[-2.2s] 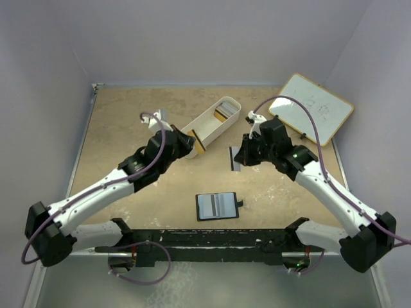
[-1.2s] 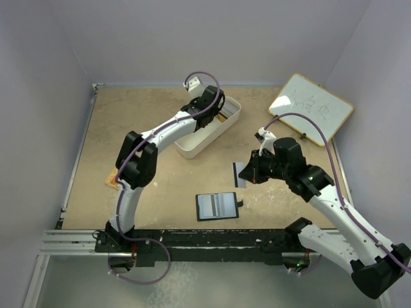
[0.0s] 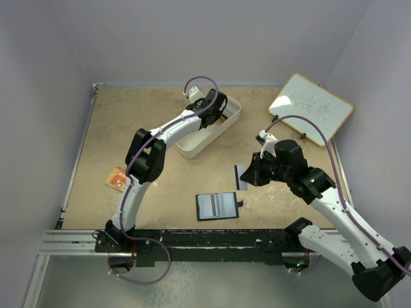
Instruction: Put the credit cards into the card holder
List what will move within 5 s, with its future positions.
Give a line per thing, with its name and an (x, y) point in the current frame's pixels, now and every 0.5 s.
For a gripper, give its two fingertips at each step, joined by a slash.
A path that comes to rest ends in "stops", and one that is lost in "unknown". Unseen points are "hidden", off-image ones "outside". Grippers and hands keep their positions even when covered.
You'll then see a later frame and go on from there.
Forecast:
gold card with black stripe: (218, 119) (213, 123) (211, 126) stops
silver card with black stripe: (241, 177) (241, 177) (241, 180) (235, 184) (228, 174) (222, 174) (217, 180) (213, 185) (210, 193) (212, 202) (213, 205)
robot's left gripper: (214, 115)/(214, 115) (208, 115)/(214, 110) (206, 121)/(216, 115) (205, 140)/(214, 135) (218, 162)/(223, 157) (219, 165)/(220, 162) (211, 171)/(212, 171) (205, 179)/(205, 178) (204, 186)/(204, 186) (207, 198)/(207, 197) (208, 200)/(208, 200)
robot's right gripper: (241, 177)/(241, 177) (242, 176)/(242, 176) (241, 180)/(241, 180) (235, 183)/(235, 183) (229, 174)/(229, 174) (222, 173)/(222, 173) (216, 177)/(216, 177) (218, 185)/(218, 185) (223, 192)/(225, 193) (230, 198)/(233, 199) (233, 192)/(238, 192)

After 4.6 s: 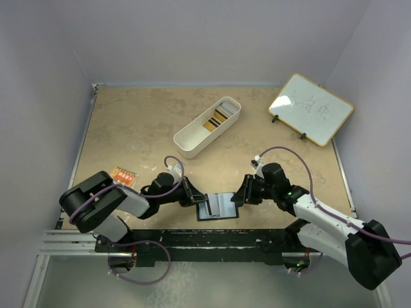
robot's left gripper: (207, 199)/(208, 198) (208, 200)/(208, 200) (208, 200)/(209, 200) (210, 199)/(211, 199) (211, 200)/(211, 200) (211, 200)/(211, 200) (210, 198)/(211, 198) (214, 200)/(215, 199) (213, 193)/(217, 190) (203, 193)/(211, 190) (206, 193)/(213, 190)
robot's right gripper: (231, 199)/(235, 199) (231, 191)/(236, 191) (230, 199)/(236, 198) (236, 205)/(237, 204) (237, 205)/(237, 205) (235, 204)/(235, 204) (235, 205)/(235, 205) (234, 208)/(235, 208) (237, 203)/(239, 203) (239, 201)/(244, 200) (233, 199)/(236, 199)

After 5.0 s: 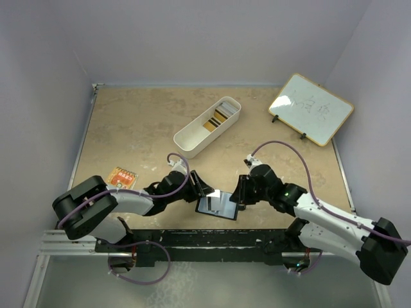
silver card with black stripe: (214, 200) (216, 201) (218, 201) (217, 202) (218, 202) (219, 203) (220, 203) stops
robot's left gripper: (207, 193)/(213, 190) (209, 195)/(214, 191) (214, 195)/(215, 194) (212, 198)/(213, 197) (213, 198)/(213, 198) (215, 199)/(215, 199) (216, 198)/(217, 198) (215, 195)/(220, 194) (211, 194)/(218, 192) (212, 196)/(219, 194) (215, 198)/(222, 197)
robot's right gripper: (230, 199)/(233, 199) (222, 203)/(224, 203) (222, 202)/(223, 202) (236, 206)/(243, 206) (242, 207)/(252, 207) (242, 206)/(250, 206) (242, 205)/(250, 205) (242, 204)/(249, 204) (244, 205)/(254, 205) (246, 204)/(251, 205) (241, 205)/(243, 205)

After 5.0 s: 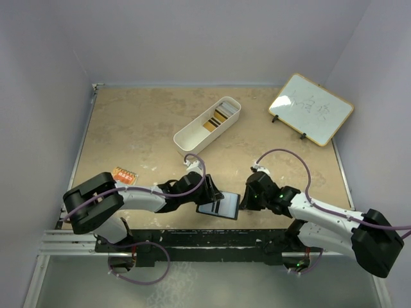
robot's left gripper: (215, 198)/(223, 196) (222, 198)/(229, 195) (218, 197)/(226, 194) (215, 200)/(226, 196) (219, 202)/(230, 199) (218, 201)/(230, 197) (196, 189)/(212, 183) (188, 195)/(204, 189) (197, 196)/(211, 188) (216, 197)/(226, 191) (217, 198)/(220, 197)
robot's right gripper: (241, 205)/(242, 205) (240, 204)/(240, 204) (240, 204)/(240, 204) (240, 204)/(240, 204) (240, 204)/(240, 204) (240, 203)/(240, 203) (239, 202)/(239, 202) (236, 202)/(236, 202) (234, 201)/(234, 201) (231, 200)/(231, 200) (231, 199)/(233, 199)

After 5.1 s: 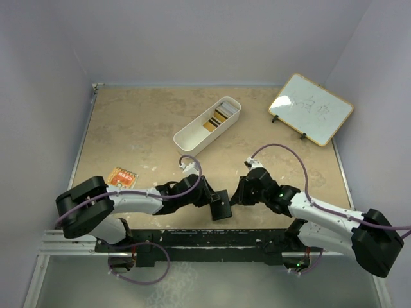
robot's right gripper: (232, 199)/(234, 199) (232, 203)/(236, 203) (227, 204)/(230, 204) (225, 201)/(231, 202) (231, 203)/(236, 203) (229, 201)/(235, 201) (228, 200)/(233, 200) (225, 198)/(233, 198) (223, 198)/(229, 197) stops

